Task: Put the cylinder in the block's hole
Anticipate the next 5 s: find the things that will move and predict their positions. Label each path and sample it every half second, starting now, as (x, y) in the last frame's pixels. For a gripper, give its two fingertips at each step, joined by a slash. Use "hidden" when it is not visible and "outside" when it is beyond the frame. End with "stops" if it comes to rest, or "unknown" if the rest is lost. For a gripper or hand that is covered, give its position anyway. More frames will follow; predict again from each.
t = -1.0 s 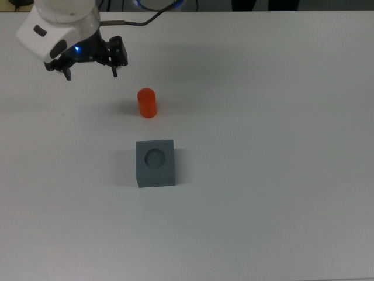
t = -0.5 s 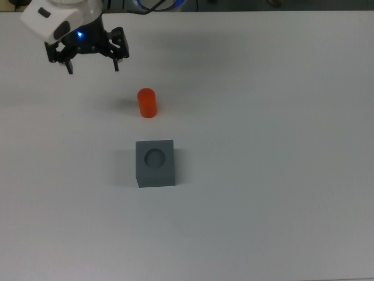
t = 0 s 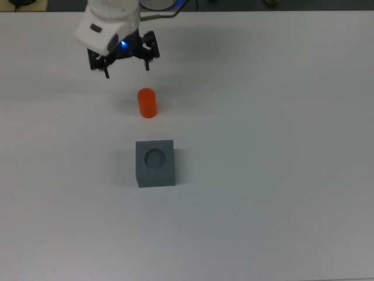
orange cylinder: (147, 103) (147, 103) (148, 103) (149, 107) (146, 125) (148, 144) (151, 146) (154, 152) stops
gripper: (110, 75)/(146, 68) (133, 101)/(164, 92) (141, 103)/(158, 97) (141, 103)/(160, 97) (132, 128)/(154, 123) (136, 140)/(157, 134) (140, 142)/(160, 136) (135, 143)/(164, 135) (105, 110)/(144, 101) (90, 84)/(130, 76) (90, 83)/(130, 78)

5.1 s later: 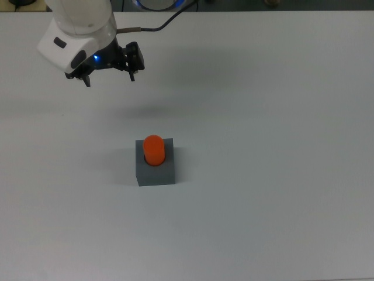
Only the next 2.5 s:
gripper: (91, 83)/(131, 78) (96, 88)/(135, 83) (92, 92)/(130, 88) (88, 91)/(127, 87) stops

